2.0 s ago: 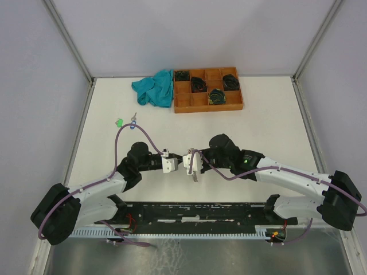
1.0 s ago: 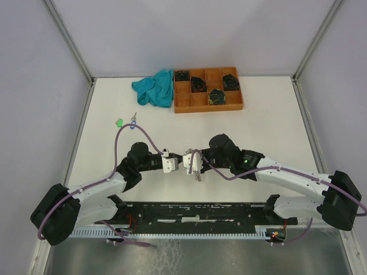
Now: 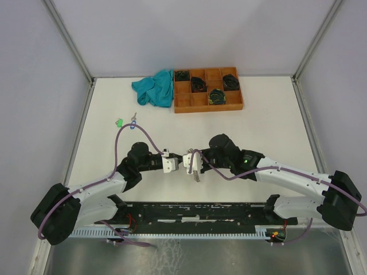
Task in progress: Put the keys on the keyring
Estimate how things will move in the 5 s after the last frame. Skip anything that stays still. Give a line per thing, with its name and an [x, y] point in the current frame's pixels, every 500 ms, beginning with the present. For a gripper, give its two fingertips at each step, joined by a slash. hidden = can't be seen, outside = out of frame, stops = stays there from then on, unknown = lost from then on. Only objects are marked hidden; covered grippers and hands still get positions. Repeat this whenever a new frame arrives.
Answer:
robot's left gripper: [189, 158]/[189, 158] [190, 158]/[190, 158] [190, 159]/[190, 159] [191, 159]/[191, 159] [192, 160]/[192, 160] [192, 161]/[192, 161] [192, 161]/[192, 161] [190, 159]/[190, 159] [188, 154]/[189, 157] [182, 151]/[184, 156] [182, 151]/[184, 155]

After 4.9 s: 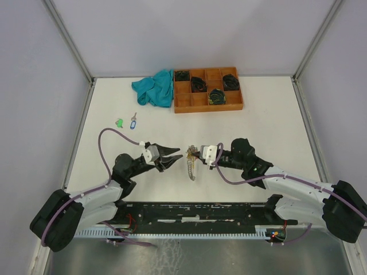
large metal keyring with yellow grip and keys: [191, 163] [190, 165] [190, 167] [190, 165] [189, 164] [190, 164] [190, 165] [189, 169] [188, 172] [189, 175] [189, 177]
robot's left gripper: [180, 149]/[182, 154] [186, 152]/[186, 154] [190, 153]/[190, 154] [185, 152]/[186, 154] [187, 156]/[188, 159] [189, 154]/[189, 157] [190, 155]/[190, 155] [190, 156]/[190, 156] [188, 156]/[188, 156] [188, 157]/[188, 157] [189, 159]/[189, 159]
robot's right gripper: [191, 153]/[191, 153] [190, 155]/[190, 155] [190, 157]/[190, 157] [191, 155]/[191, 155] [191, 155]/[191, 155] [191, 155]/[191, 155] [191, 155]/[191, 155] [193, 155]/[193, 155] [198, 157]/[200, 150] [193, 162]/[196, 151] [190, 164]/[189, 155]

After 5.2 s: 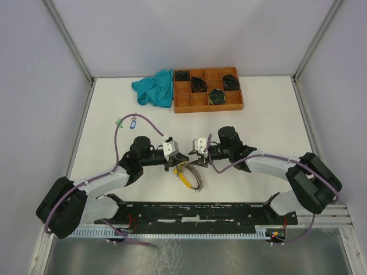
large metal keyring with yellow grip and keys: [189, 177] [190, 177] [190, 178] [189, 178] [189, 178] [189, 178] [192, 175] [192, 177] [192, 178] [192, 180] [199, 178]
robot's left gripper: [189, 159]/[189, 159] [189, 159]/[189, 159] [189, 160]/[189, 160] [190, 161]/[190, 161] [190, 161]/[190, 161] [190, 160]/[190, 160] [187, 159]/[187, 159] [186, 157]/[187, 161] [186, 160]/[188, 165] [188, 164]/[190, 170] [191, 169]/[191, 169]
robot's right gripper: [189, 163]/[188, 154] [188, 165]/[187, 159] [189, 165]/[188, 158] [190, 165]/[189, 159] [187, 165]/[187, 160] [188, 162]/[188, 162] [193, 160]/[193, 160] [193, 162]/[193, 162] stops

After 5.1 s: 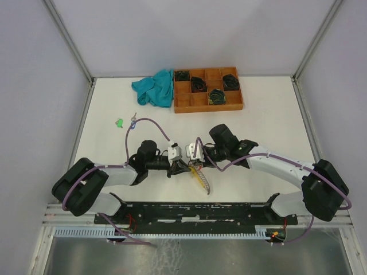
large metal keyring with yellow grip and keys: [200, 178] [202, 177] [201, 176] [199, 174] [199, 173] [197, 172] [195, 169] [192, 163] [192, 164] [198, 164] [199, 163]
robot's left gripper: [191, 169]/[191, 169] [190, 170]/[190, 170] [189, 170]/[189, 170] [189, 169]/[189, 169] [187, 167]/[187, 167] [188, 166]/[188, 166] [186, 163]/[186, 163] [182, 160]/[183, 161] [178, 149]/[182, 155] [189, 141]/[196, 149] [188, 146]/[195, 153]
robot's right gripper: [194, 164]/[194, 164] [194, 166]/[194, 164] [193, 167]/[193, 163] [191, 166]/[191, 164] [191, 164]/[191, 164] [190, 163]/[190, 163] [190, 160]/[190, 160] [192, 151]/[192, 151] [195, 153]/[195, 153] stops

